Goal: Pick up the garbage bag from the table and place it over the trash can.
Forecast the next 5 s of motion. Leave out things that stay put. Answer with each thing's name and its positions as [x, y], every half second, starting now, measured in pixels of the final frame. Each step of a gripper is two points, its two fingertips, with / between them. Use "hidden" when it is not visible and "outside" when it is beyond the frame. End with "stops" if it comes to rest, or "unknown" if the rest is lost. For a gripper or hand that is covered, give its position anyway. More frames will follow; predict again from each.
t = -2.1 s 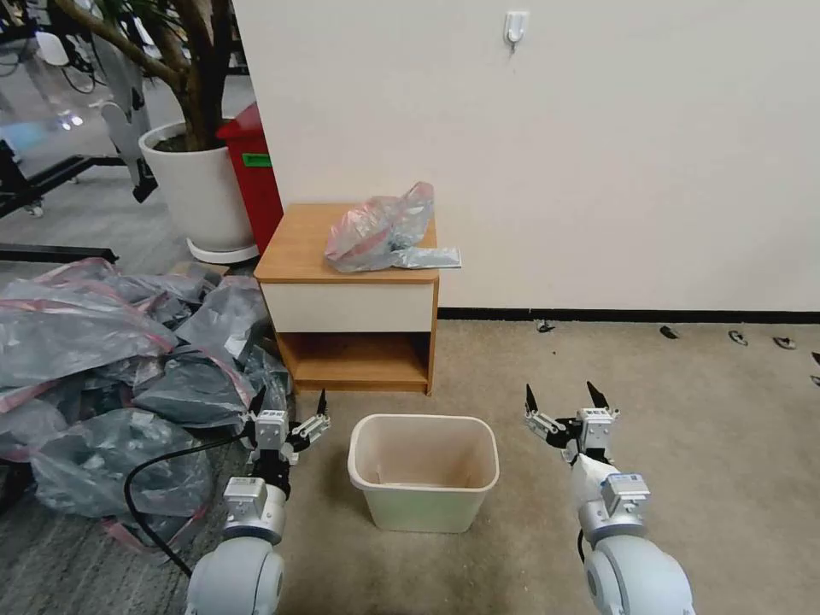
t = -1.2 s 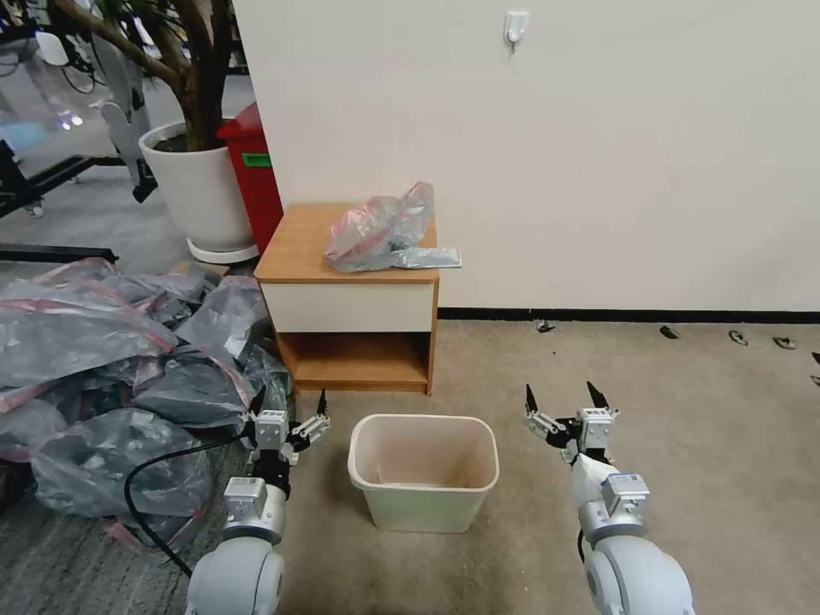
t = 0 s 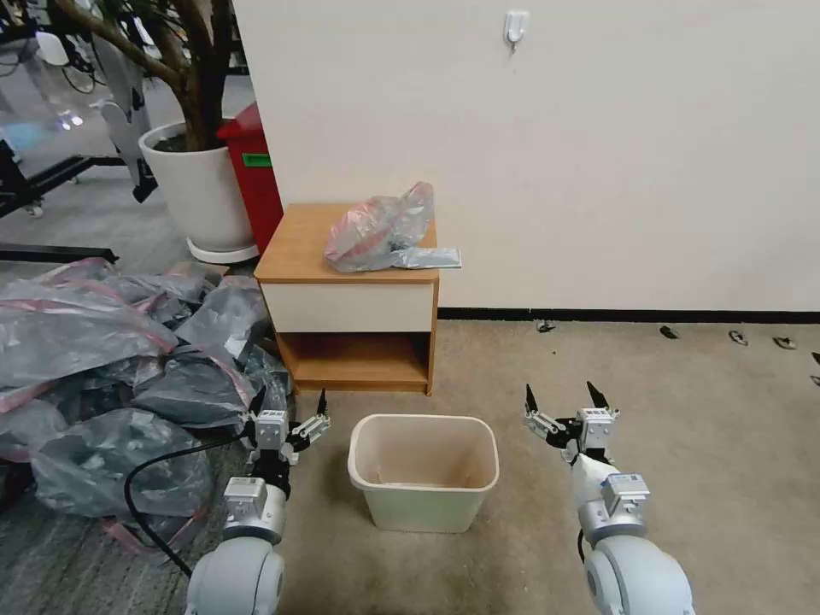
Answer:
translucent gray garbage bag: [386, 233] [386, 233] [386, 233] [386, 233] [386, 233] [386, 233] [386, 233] [386, 233] [381, 252] [370, 299] [359, 346]
robot's left gripper: [266, 389]/[324, 391] [266, 390]/[324, 392] [215, 382]/[280, 379] [211, 392]/[275, 390] [205, 398]/[270, 394] [191, 404]/[257, 398] [184, 409]/[251, 402] [181, 410]/[248, 403] [183, 414]/[249, 407] [183, 414]/[249, 408] [187, 409]/[252, 403]
robot's right gripper: [589, 385]/[529, 387] [589, 385]/[530, 386] [609, 371]/[545, 367] [597, 355]/[537, 351] [514, 335]/[488, 303] [460, 294]/[447, 255] [450, 278]/[438, 240] [447, 268]/[437, 241] [445, 261]/[443, 255] [459, 265]/[459, 265] [436, 351]/[436, 351]

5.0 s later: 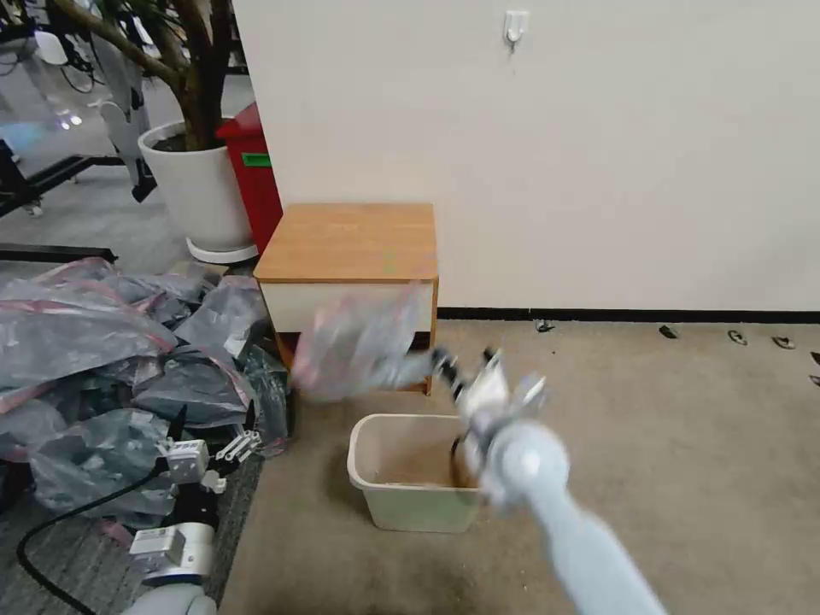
translucent gray garbage bag: [359, 346] [342, 422] [346, 433] [348, 433] [363, 430] [366, 429] [368, 429] [365, 430] [367, 430] [370, 430] [375, 431]
robot's left gripper: [187, 409]/[252, 403] [183, 402]/[250, 397] [189, 400]/[255, 396] [193, 401]/[258, 397] [201, 400]/[265, 397] [242, 367]/[298, 365] [324, 419]/[370, 413] [314, 435]/[364, 429] [323, 434]/[365, 434] [332, 438]/[369, 439] [338, 438]/[373, 438]
robot's right gripper: [436, 351]/[436, 351] [420, 414]/[420, 414] [424, 435]/[423, 435] [438, 439]/[424, 438] [472, 427]/[430, 424] [526, 404]/[474, 395] [543, 415]/[490, 403] [543, 423]/[491, 411] [542, 420]/[494, 409] [542, 420]/[498, 409] [541, 421]/[501, 411]

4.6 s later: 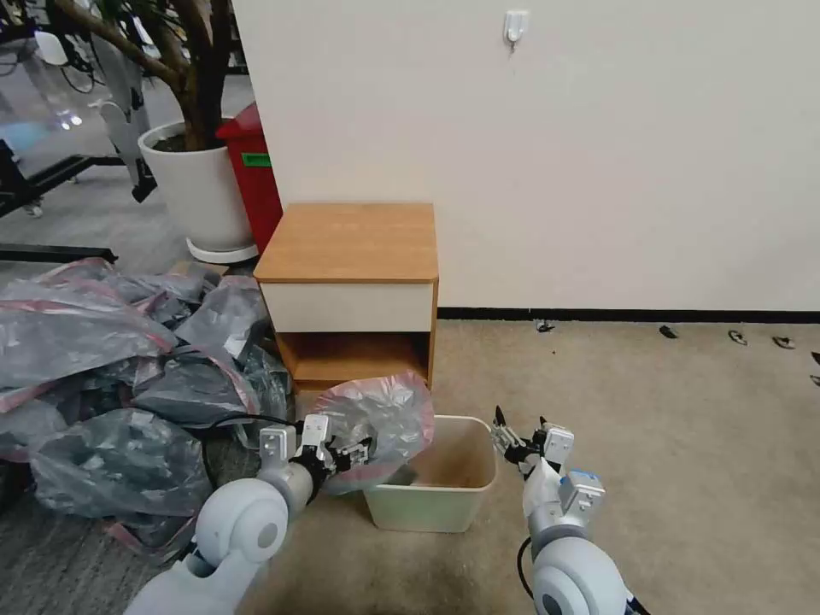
translucent gray garbage bag: [370, 430] [377, 431] [378, 432] [373, 433] [367, 431] [357, 419] [352, 417] [350, 421] [347, 427] [361, 431] [374, 429]
cream plastic trash can: [423, 472] [423, 472] [422, 472] [420, 472] [414, 467] [400, 449] [393, 447] [389, 450] [389, 455] stops
robot's left gripper: [334, 440]/[370, 441] [340, 438]/[375, 439] [349, 444]/[376, 445] [361, 445]/[366, 445] [355, 436]/[357, 436] [342, 412]/[344, 413] [334, 402]/[336, 403] [334, 402]/[336, 403] [333, 407]/[335, 407] [331, 413]/[333, 413] [336, 416]/[338, 417]
robot's right gripper: [542, 421]/[499, 409] [541, 421]/[502, 410] [542, 418]/[505, 408] [543, 412]/[506, 402] [531, 375]/[490, 369] [438, 416]/[393, 405] [406, 413]/[361, 397] [394, 412]/[365, 403] [387, 412]/[383, 411] [403, 398]/[403, 398] [438, 389]/[438, 389]

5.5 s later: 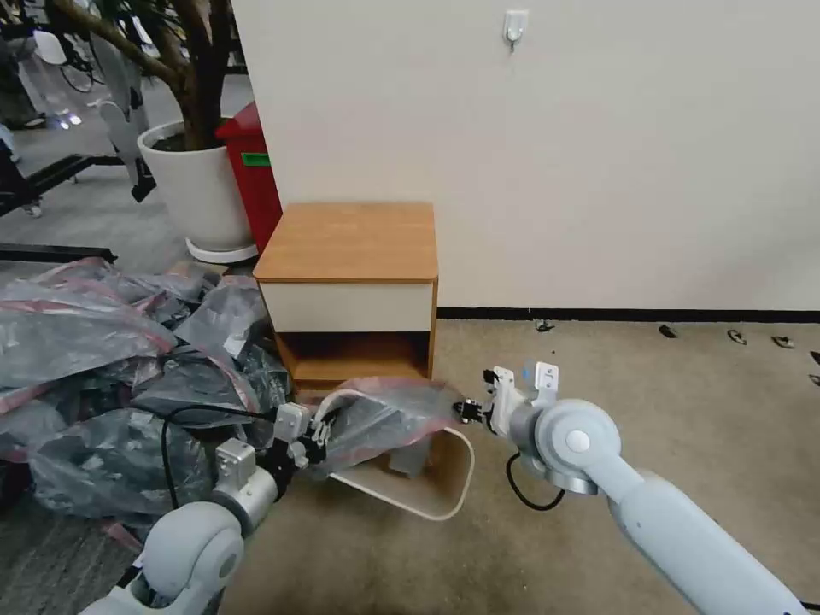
translucent gray garbage bag: [384, 422] [366, 398] [370, 401] [383, 402] [382, 395] [379, 388] [377, 378] [377, 367] [383, 366] stops
cream plastic trash can: [393, 455] [373, 415] [372, 415] [375, 415] [372, 406] [369, 397] [366, 386] [363, 375] [371, 374] stops
robot's left gripper: [338, 404]/[339, 404] [317, 377]/[319, 378] [315, 380]/[316, 380] [320, 381]/[322, 381] [318, 375]/[320, 375] [313, 371]/[315, 371] [305, 367]/[306, 367] [305, 361]/[306, 361] [313, 361]/[314, 361] stops
robot's right gripper: [457, 407]/[456, 407] [461, 415]/[458, 414] [470, 411]/[469, 411] [479, 411]/[477, 411] [485, 409]/[483, 409] [491, 398]/[477, 398] [497, 385]/[457, 376] [424, 408]/[384, 379] [420, 393]/[384, 362] [412, 384]/[384, 360] [398, 373]/[391, 368]

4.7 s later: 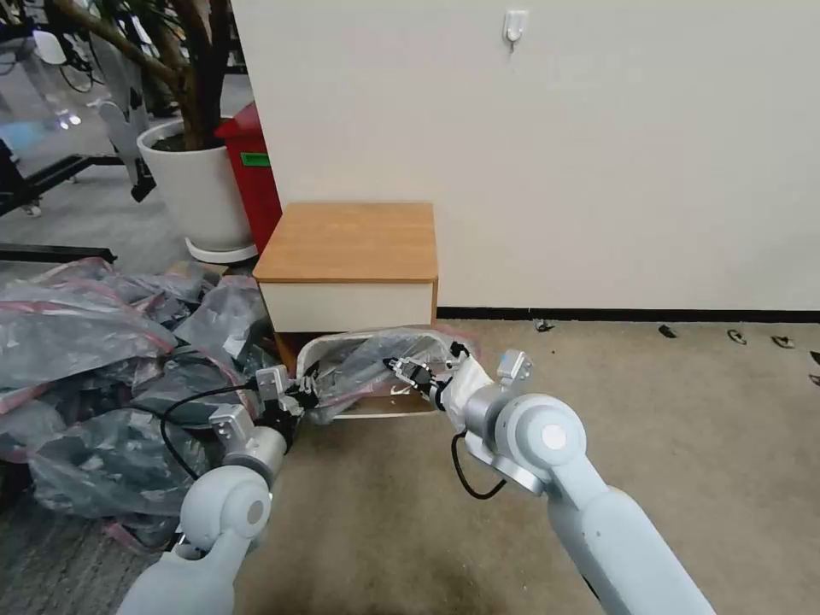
translucent gray garbage bag: [384, 368] [386, 370] [379, 364] [372, 357] [371, 355] [367, 356] [358, 357] [349, 357] [340, 364] stops
cream plastic trash can: [374, 375] [375, 377] [368, 367] [360, 357] [357, 353] [351, 353] [343, 354] [336, 354] [329, 360] stops
robot's left gripper: [316, 363]/[317, 363] [316, 365]/[318, 364] [310, 363]/[311, 363] [299, 355]/[300, 355] [299, 357]/[300, 356] [295, 365]/[296, 364] [283, 360]/[285, 359] [282, 361]/[283, 360] [273, 352]/[274, 352] stops
robot's right gripper: [404, 378]/[386, 363] [396, 372]/[393, 371] [394, 365]/[394, 365] [404, 374]/[404, 374] [417, 387]/[416, 386] [431, 392]/[423, 388] [448, 402]/[416, 394] [457, 391]/[414, 379] [452, 370]/[419, 363] [435, 375]/[409, 371] [428, 371]/[409, 369]

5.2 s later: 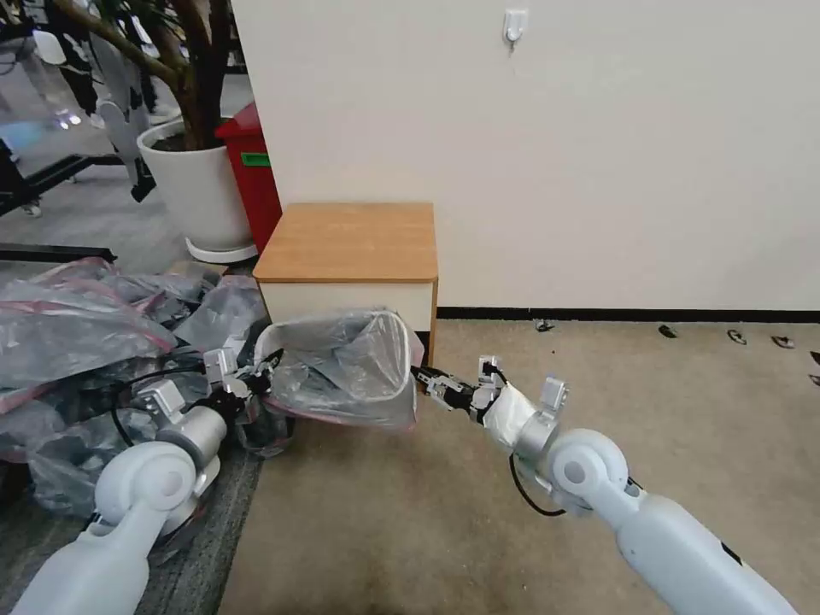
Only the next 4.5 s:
translucent gray garbage bag: [342, 368] [348, 372] [353, 376] [357, 378] [356, 378] [349, 376] [348, 384] [354, 398] [370, 405] [378, 413]
cream plastic trash can: [334, 364] [342, 369] [349, 375] [355, 378] [353, 378] [346, 377] [346, 385] [352, 398] [370, 406] [378, 414]
robot's left gripper: [282, 352]/[283, 352] [292, 357]/[293, 356] [296, 360]/[297, 360] [301, 364]/[302, 364] [302, 367]/[303, 366] [291, 365]/[292, 365] [284, 373]/[285, 373] [292, 379]/[293, 379] [310, 381]/[311, 381] [319, 385]/[320, 385]
robot's right gripper: [422, 372]/[408, 371] [423, 375]/[423, 375] [435, 376]/[435, 376] [438, 377]/[438, 377] [442, 376]/[441, 376] [466, 371]/[443, 378] [482, 342]/[450, 361] [407, 377]/[401, 385] [383, 415]/[383, 416] [387, 414]/[387, 414]

